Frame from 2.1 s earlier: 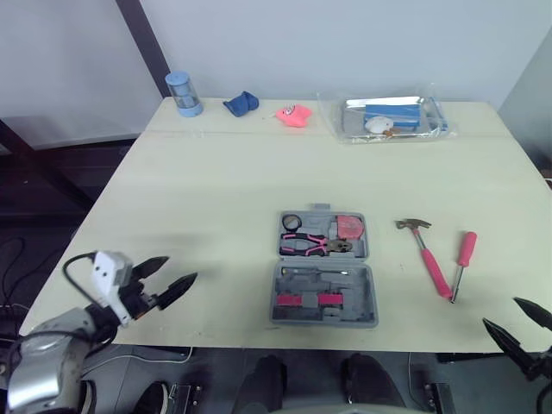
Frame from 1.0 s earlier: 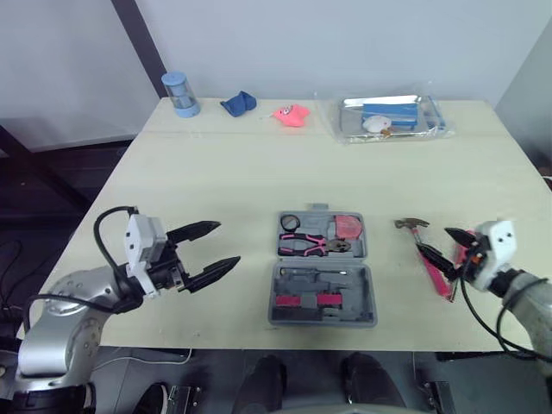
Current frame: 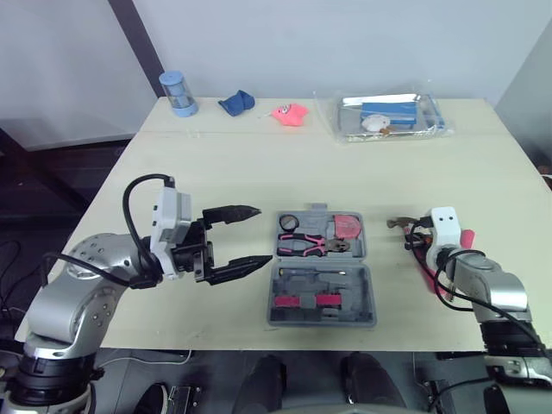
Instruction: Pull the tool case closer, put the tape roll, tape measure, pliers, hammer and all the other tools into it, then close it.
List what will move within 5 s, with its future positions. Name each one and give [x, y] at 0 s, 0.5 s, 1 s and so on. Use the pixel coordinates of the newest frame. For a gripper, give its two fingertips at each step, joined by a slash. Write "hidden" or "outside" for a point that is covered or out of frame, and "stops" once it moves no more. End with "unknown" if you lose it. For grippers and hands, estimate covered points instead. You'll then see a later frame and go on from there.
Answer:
pink-handled hammer: [419, 254] [416, 269] [416, 289] [416, 291] [416, 291] [416, 291] [416, 291] [405, 286] [408, 272] [409, 253] [411, 260]
left gripper: [261, 211]/[273, 257] [264, 214]/[274, 260] [268, 216]/[277, 265] [264, 221]/[272, 267] [261, 224]/[269, 269] [260, 234]/[265, 281] [264, 239]/[267, 289] [266, 239]/[267, 291] [267, 240]/[268, 293] stops
right gripper: [406, 241]/[415, 237] [402, 254]/[411, 250] [403, 271]/[416, 267] [405, 271]/[429, 256] [419, 284]/[406, 249] [424, 283]/[394, 253] [416, 269]/[399, 260] [418, 266]/[411, 260] [422, 263]/[418, 256] [424, 261]/[425, 255] [419, 276]/[423, 271]

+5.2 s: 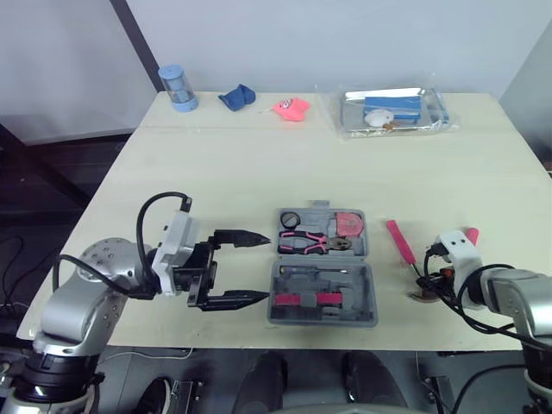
pink-handled hammer: [411, 262] [410, 262] [410, 262] [408, 263] [412, 265] [406, 268] [361, 275] [335, 283] [324, 285] [320, 285] [319, 285]
left gripper: [271, 241]/[270, 295] [271, 240]/[270, 293] [272, 240]/[270, 295] [272, 238]/[271, 292] [266, 238]/[265, 290] [257, 239]/[256, 290] [242, 244]/[236, 295] [227, 252]/[218, 302] [223, 257]/[214, 309] [223, 261]/[213, 313] [225, 261]/[215, 313]
right gripper: [417, 282]/[423, 277] [403, 273]/[426, 261] [405, 279]/[428, 268] [410, 278]/[419, 272] [418, 278]/[423, 273] [417, 279]/[419, 272] [377, 280]/[379, 274] [354, 284]/[355, 278] [341, 287]/[341, 281] [335, 287]/[335, 281] [322, 278]/[322, 274]

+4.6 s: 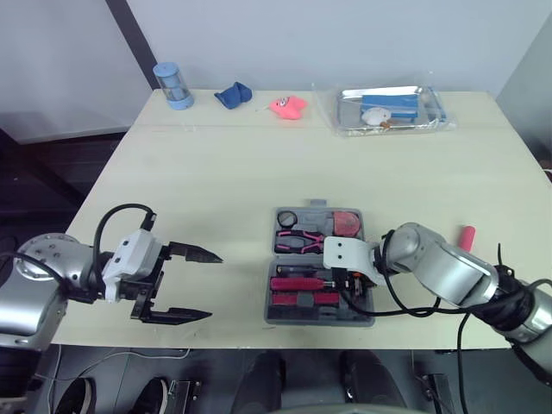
pink-handled screwdriver: [461, 263] [461, 263] [461, 263] [461, 263] [461, 263] [461, 263] [461, 263] [460, 261] [457, 258] [411, 253] [355, 278]
left gripper: [223, 261]/[213, 314] [226, 261]/[215, 313] [225, 261]/[216, 314] [217, 248]/[219, 295] [178, 246]/[197, 273] [156, 252]/[181, 271] [194, 240]/[213, 270] [232, 234]/[241, 275] [266, 232]/[265, 283] [257, 238]/[252, 288] [245, 251]/[237, 303]
right gripper: [334, 287]/[334, 281] [319, 276]/[319, 272] [312, 277]/[312, 273] [347, 254]/[347, 251] [471, 266]/[477, 263] [502, 286]/[533, 283] [458, 260]/[496, 260] [449, 256]/[474, 255] [452, 260]/[461, 258] [402, 257]/[411, 248] [348, 283]/[351, 271]

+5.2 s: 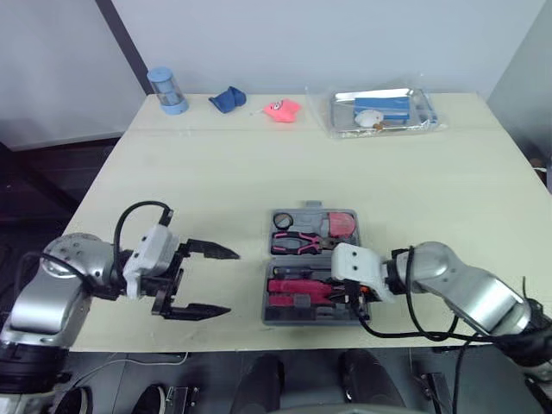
pink-handled screwdriver: [334, 291] [324, 305] [315, 313] stops
left gripper: [241, 257]/[231, 310] [231, 273]/[221, 326] [225, 279]/[214, 335] [221, 279]/[210, 334] [220, 278]/[209, 332] [225, 273]/[216, 325] [233, 266]/[227, 308] [241, 262]/[237, 287] [249, 257]/[248, 266] [257, 258]/[257, 260] [264, 258]/[264, 261]
right gripper: [327, 297]/[328, 285] [319, 310]/[319, 301] [309, 317]/[309, 309] [308, 319]/[308, 305] [304, 315]/[304, 306] [305, 299]/[305, 294] [317, 284]/[317, 280] [334, 275]/[334, 271] [351, 265]/[351, 262] [354, 261]/[354, 258] [351, 260]/[351, 257]

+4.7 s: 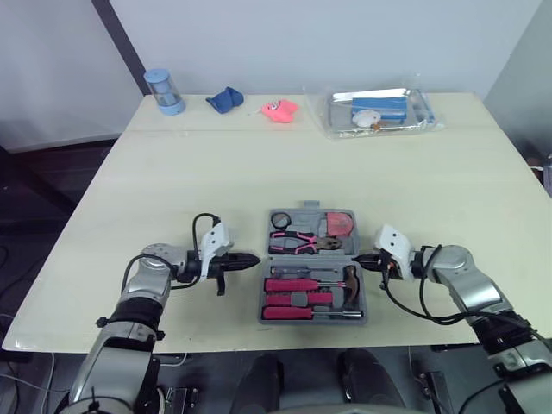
pink-handled hammer: [314, 285] [314, 285] [314, 284] [320, 295] [321, 300] [321, 301] [321, 302] [321, 302] [321, 302] [321, 302] hidden
pink-handled screwdriver: [311, 313] [311, 313] [311, 311] [319, 325] [320, 331] [320, 333] [320, 334] [320, 334] [320, 334] [320, 334] hidden
grey tool case: [313, 267] [313, 267] [314, 265] [320, 276] [320, 281] [320, 282] [320, 283] [320, 283] [320, 283] [319, 281] [320, 289]
black tape roll: [280, 221] [280, 221] [282, 219] [285, 228] [285, 232] [284, 233] [283, 234] [283, 234] [283, 233] [281, 231] hidden
pink tape measure: [339, 223] [339, 223] [341, 223] [345, 231] [346, 234] [345, 235] [344, 235] [344, 235] [344, 235] [343, 232] hidden
pink and black pliers: [305, 243] [305, 243] [306, 242] [310, 251] [310, 256] [309, 256] [309, 257] [309, 257] [309, 257] [307, 256] hidden
thin tester screwdriver: [304, 270] [304, 270] [304, 268] [309, 280] [310, 284] [309, 285] [309, 286] [309, 286] [309, 286] [309, 286] hidden
left gripper: [260, 259]/[260, 261] [266, 258]/[266, 261] [272, 255]/[272, 258] [277, 267]/[277, 270] [278, 271]/[278, 274] [277, 273]/[277, 275] [272, 274]/[272, 276] [272, 284]/[272, 287] [296, 310]/[296, 313] [298, 317]/[298, 321] [273, 315]/[273, 318]
right gripper: [352, 260]/[352, 258] [351, 260]/[351, 257] [352, 260]/[352, 257] [359, 268]/[359, 266] [360, 273]/[360, 270] [359, 274]/[359, 271] [364, 273]/[364, 270] [371, 261]/[371, 258] [358, 240]/[358, 236] [342, 234]/[342, 231] [350, 249]/[347, 241]

